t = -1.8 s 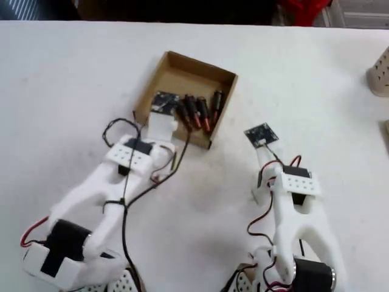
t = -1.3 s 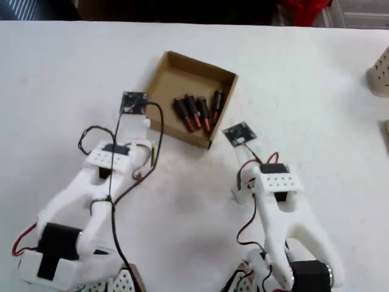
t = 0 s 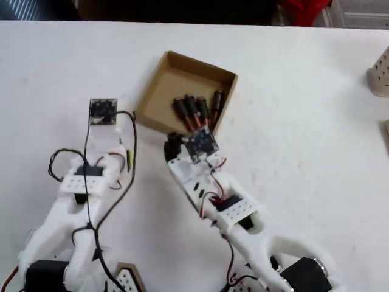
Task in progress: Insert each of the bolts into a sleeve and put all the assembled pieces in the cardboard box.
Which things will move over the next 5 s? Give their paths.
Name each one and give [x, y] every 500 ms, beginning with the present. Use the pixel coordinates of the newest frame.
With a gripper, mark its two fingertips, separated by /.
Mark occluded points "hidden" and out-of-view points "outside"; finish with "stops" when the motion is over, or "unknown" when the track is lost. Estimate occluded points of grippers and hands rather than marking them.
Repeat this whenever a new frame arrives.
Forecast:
copper-coloured bolt: hidden hidden hidden hidden [114, 121] [125, 116] [142, 115] [156, 120] [162, 116] [164, 112] [166, 114]
black sleeve: [174, 140] [169, 139] [170, 145] [172, 151] [171, 150] [171, 150] [171, 150] [171, 150] hidden hidden hidden
left gripper: [108, 153]/[117, 153] [108, 153]/[117, 153] [108, 153]/[117, 153] [108, 152]/[117, 153] [108, 123]/[119, 123] [120, 118]/[131, 118] [136, 117]/[149, 117] [150, 123]/[163, 123] [157, 118]/[169, 118] [159, 114]/[171, 114] [160, 116]/[172, 117]
right gripper: [168, 142]/[179, 136] [161, 139]/[174, 133] [162, 143]/[176, 136] [163, 150]/[178, 143] stops

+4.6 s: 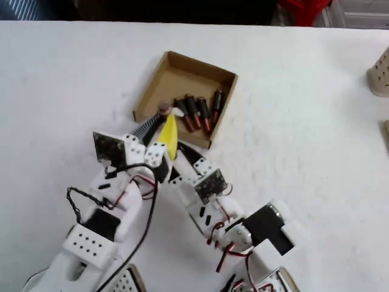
copper-coloured bolt: [164, 111] [166, 115] [166, 120] [167, 132] [169, 146] [171, 151] [171, 151] [171, 151] [173, 153] [181, 152] [203, 140]
black sleeve: hidden hidden hidden hidden [171, 153] [171, 153] [171, 153] [171, 153] [174, 154] [181, 153] [203, 143]
left gripper: [159, 114]/[171, 114] [160, 117]/[172, 117] [160, 121]/[172, 122] [162, 132]/[173, 133] [163, 136]/[197, 149] [145, 126]/[189, 132] [124, 113]/[157, 109] [91, 134]/[97, 132] [97, 167]/[102, 167] [106, 183]/[111, 184] [106, 183]/[111, 184]
right gripper: [163, 149]/[177, 142] [163, 149]/[177, 142] [163, 149]/[177, 142] [163, 149]/[177, 142] [163, 150]/[177, 143] [163, 150]/[177, 143] [163, 150]/[177, 143] [163, 150]/[177, 143] [166, 151]/[180, 144] [173, 150]/[188, 144] [196, 141]/[210, 136]

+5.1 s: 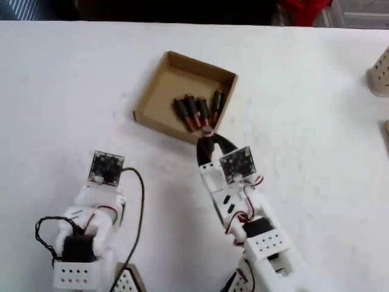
copper-coloured bolt: [208, 137] [213, 144] [215, 135] [215, 99] [212, 102] [208, 104] stops
black sleeve: [208, 141] [214, 148] [216, 139] [215, 102] [211, 100] [207, 99] stops
right gripper: [201, 139]/[215, 134] [207, 148]/[220, 143] [208, 142]/[222, 137] [210, 105]/[221, 102] [206, 102]/[217, 99] [203, 100]/[214, 97] [202, 96]/[214, 93] [204, 88]/[218, 85] [223, 76]/[235, 74] [244, 113]/[254, 111] [244, 147]/[251, 145]

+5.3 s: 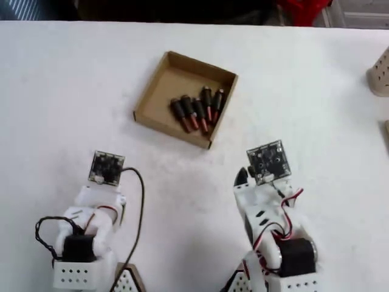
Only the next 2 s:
left gripper: [106, 183]/[111, 184] [101, 188]/[106, 188] [102, 192]/[107, 192] [111, 197]/[116, 198] [111, 197]/[116, 198]
right gripper: [243, 167]/[250, 166] [248, 184]/[254, 183] [252, 198]/[257, 196] [241, 209]/[246, 207] [244, 193]/[249, 193]

